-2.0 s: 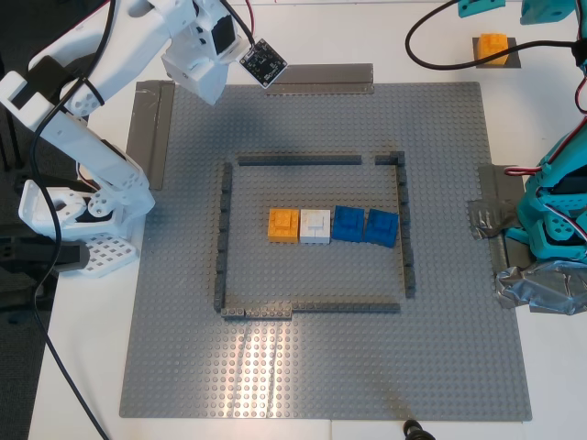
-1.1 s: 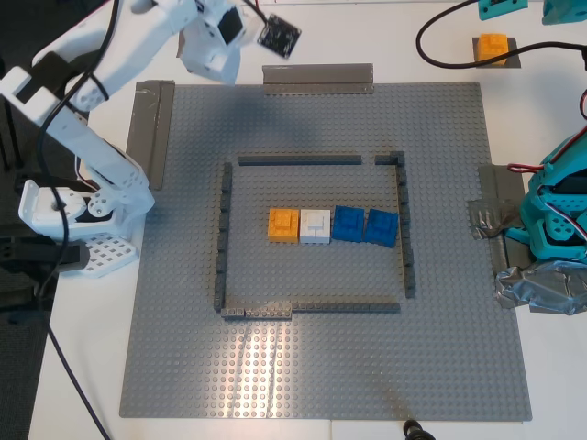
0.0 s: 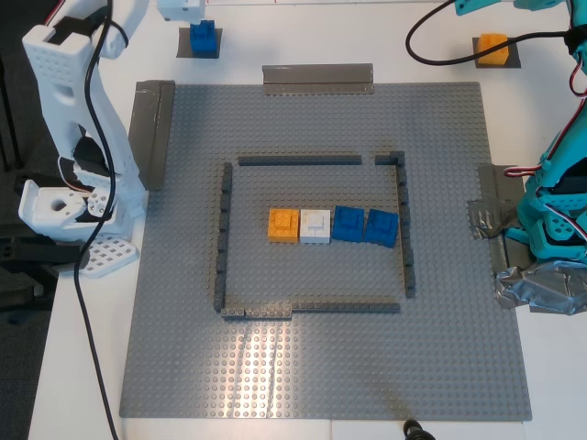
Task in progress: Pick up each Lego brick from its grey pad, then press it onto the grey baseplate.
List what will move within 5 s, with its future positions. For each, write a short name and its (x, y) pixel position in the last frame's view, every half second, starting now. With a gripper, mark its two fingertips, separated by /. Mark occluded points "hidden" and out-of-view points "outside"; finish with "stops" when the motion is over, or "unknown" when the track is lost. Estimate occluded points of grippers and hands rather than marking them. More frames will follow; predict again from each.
blue Lego brick: (204, 37) (204, 37) (204, 37) (204, 37) (204, 37) (204, 37) (204, 37) (204, 37) (205, 31) (208, 18) (212, 5)
left gripper: (191, 18)/(210, 11) (194, 28)/(213, 21) (196, 34)/(216, 29) (196, 35)/(214, 29) (194, 36)/(210, 27) (196, 37)/(212, 29) (198, 35)/(214, 30) (197, 34)/(212, 30) (198, 29)/(213, 25) (201, 15)/(216, 13) (205, 2)/(219, 0)
right gripper: (515, 7)/(512, 0) (509, 18)/(505, 0) (505, 27)/(501, 2) (502, 39)/(496, 13) (500, 44)/(493, 20) (496, 48)/(490, 25) (495, 49)/(490, 29) (494, 52)/(490, 35) (495, 51)/(491, 35) (498, 47)/(493, 32) (500, 43)/(495, 28)

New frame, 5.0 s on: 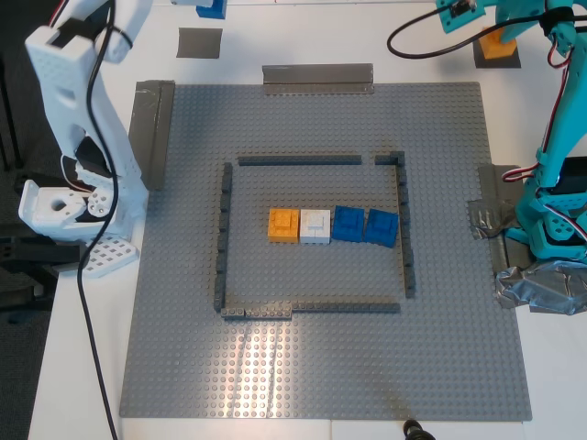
blue Lego brick: (212, 5) (221, 78) hidden (230, 193) (239, 210) (245, 218) (249, 223) (253, 227) stops
orange Lego brick: (497, 42) (496, 30) (484, 21) (467, 50) hidden hidden hidden (373, 243) (364, 247) (354, 251) (348, 254)
left gripper: (205, 2)/(219, 0) (214, 77)/(227, 69) (214, 145)/(230, 140) (220, 183)/(237, 183) (231, 207)/(247, 207) (236, 215)/(253, 215) (241, 220)/(257, 220) (245, 225)/(261, 225) (244, 222)/(263, 220) (243, 219)/(264, 216) (232, 202)/(256, 196)
right gripper: (500, 43)/(495, 28) (501, 30)/(494, 16) (490, 23)/(480, 9) (475, 50)/(463, 38) (442, 121)/(427, 113) (420, 166)/(404, 161) (401, 202)/(384, 200) (382, 238)/(365, 238) (372, 242)/(356, 242) (363, 246)/(347, 245) (357, 249)/(340, 248)

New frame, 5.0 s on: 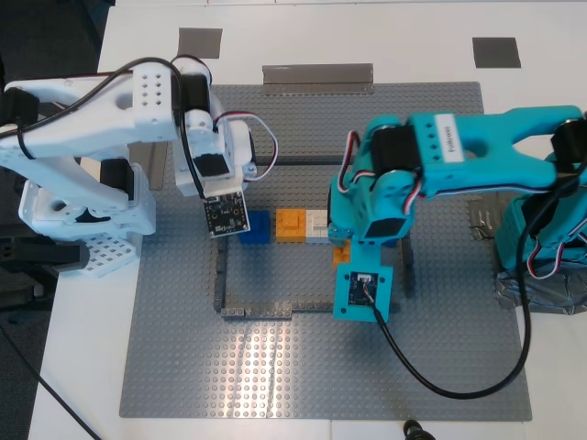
orange Lego brick: (348, 254) (340, 257) (328, 256) (322, 249) (322, 249) (323, 254) stops
left gripper: (232, 202)/(256, 196) (231, 139)/(251, 127) (218, 79)/(235, 63) (221, 73)/(237, 57) (218, 69)/(233, 52) (216, 73)/(231, 57) (215, 79)/(230, 62) (216, 78)/(232, 62) (214, 77)/(229, 61) (209, 82)/(225, 66) (212, 82)/(225, 68)
right gripper: (357, 249)/(340, 248) (349, 253)/(332, 251) (338, 252)/(321, 250) (331, 247)/(315, 244) (331, 247)/(315, 244) (332, 251)/(316, 248) stops

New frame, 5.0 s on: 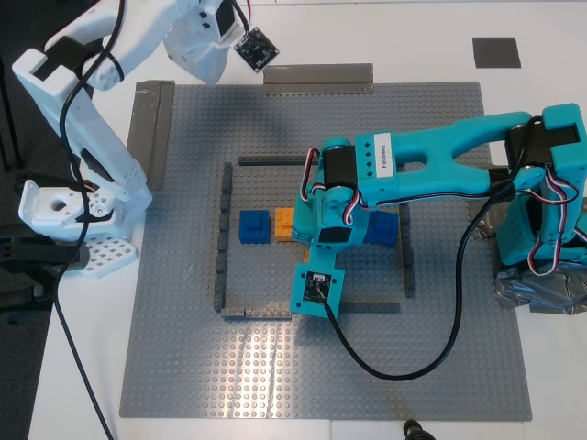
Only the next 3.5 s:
left gripper: (212, 82)/(225, 68) (212, 80)/(222, 70) (212, 81)/(222, 71) (208, 79)/(218, 69) (207, 76)/(217, 66) stops
right gripper: (328, 252)/(311, 249) (330, 252)/(305, 247) (330, 252)/(305, 247) (330, 242)/(305, 237) (341, 124)/(318, 113) (442, 9)/(427, 0) outside outside

